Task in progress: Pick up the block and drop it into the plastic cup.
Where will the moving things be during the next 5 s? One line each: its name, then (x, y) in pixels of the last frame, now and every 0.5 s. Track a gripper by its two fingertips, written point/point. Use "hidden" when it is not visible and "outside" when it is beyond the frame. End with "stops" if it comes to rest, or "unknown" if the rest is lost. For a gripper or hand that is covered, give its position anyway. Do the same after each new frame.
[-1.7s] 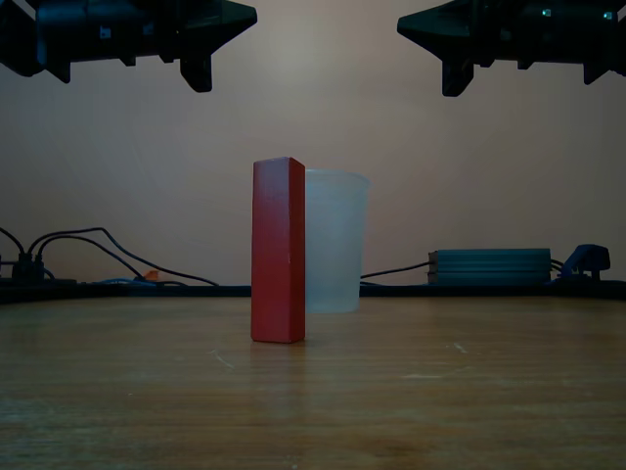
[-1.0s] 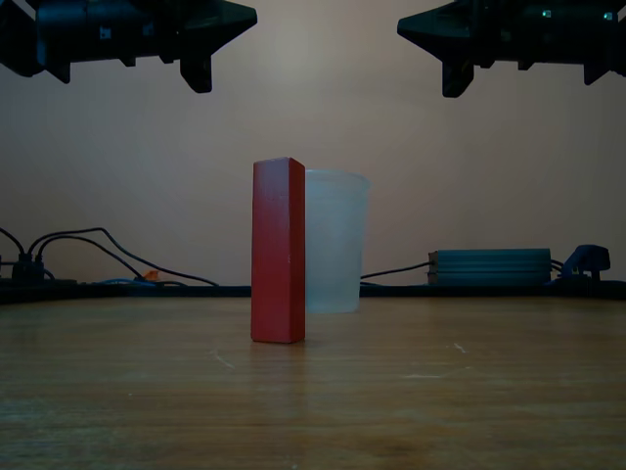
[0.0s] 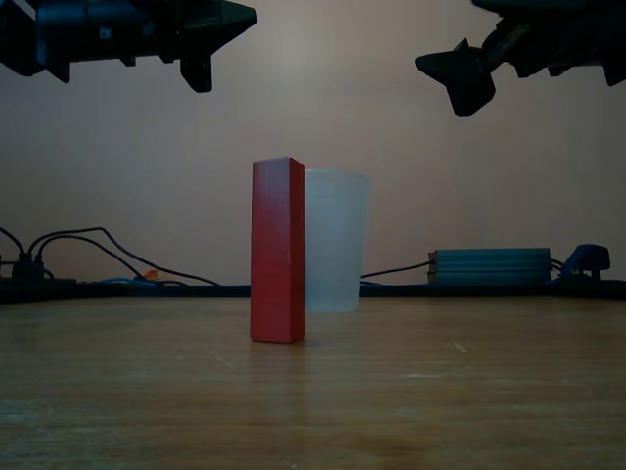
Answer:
right gripper: (473, 1)/(417, 64) (447, 67)/(402, 116) (422, 133)/(388, 167) (380, 166)/(353, 198) (357, 175)/(328, 208) (344, 168)/(310, 205) (317, 190)/(290, 216) (306, 177)/(281, 205) (295, 163)/(273, 196) (298, 155)/(276, 189) (310, 148)/(286, 183)

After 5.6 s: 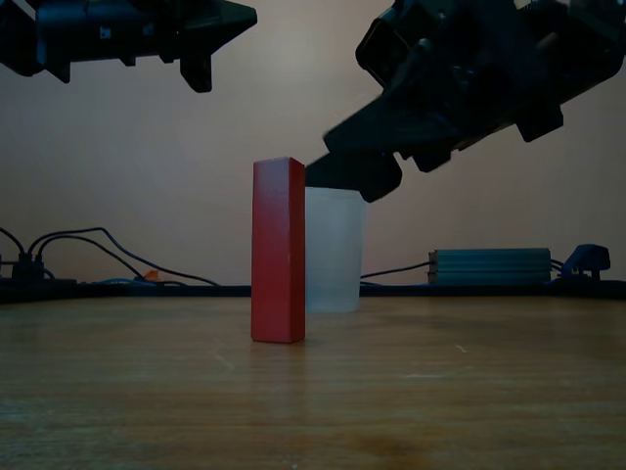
red block: (279, 250) (276, 250) (274, 250) (276, 249) (278, 239) (368, 178) (403, 126) (356, 136) (317, 144) (321, 187) (333, 264)
translucent plastic cup: (318, 240) (318, 240) (318, 240) (318, 240) (318, 240) (318, 240) (318, 240) (318, 240) (318, 240) (324, 240) (334, 241)
green block: hidden hidden (293, 263) (293, 263) (293, 263) (293, 263) (293, 263) (293, 263) (293, 263) (299, 263) (308, 262)
right gripper: (325, 140)/(297, 176) (279, 179)/(254, 216) (240, 210)/(220, 247) (235, 216)/(221, 245) (233, 220)/(226, 235) (336, 163)/(330, 176) (380, 114)/(377, 125) (336, 124)/(337, 133) (298, 133)/(300, 141) (295, 120)/(300, 137) (318, 103)/(325, 129)

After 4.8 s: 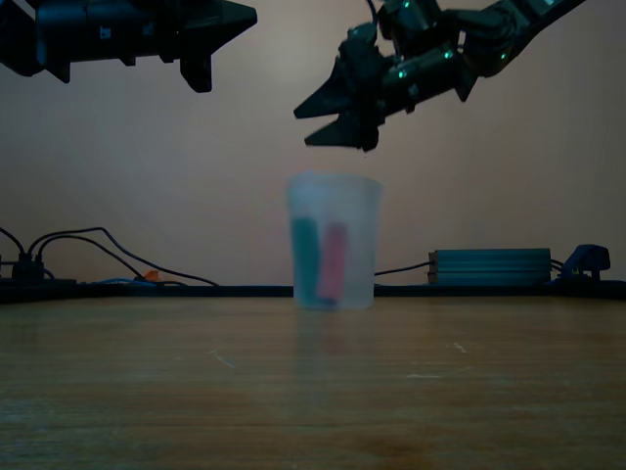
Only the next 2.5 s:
red block: (333, 262) (333, 267) (333, 272) stops
right gripper: (295, 114)/(305, 141) (351, 88)/(355, 111) (406, 63)/(405, 81) (451, 42)/(445, 57) stops

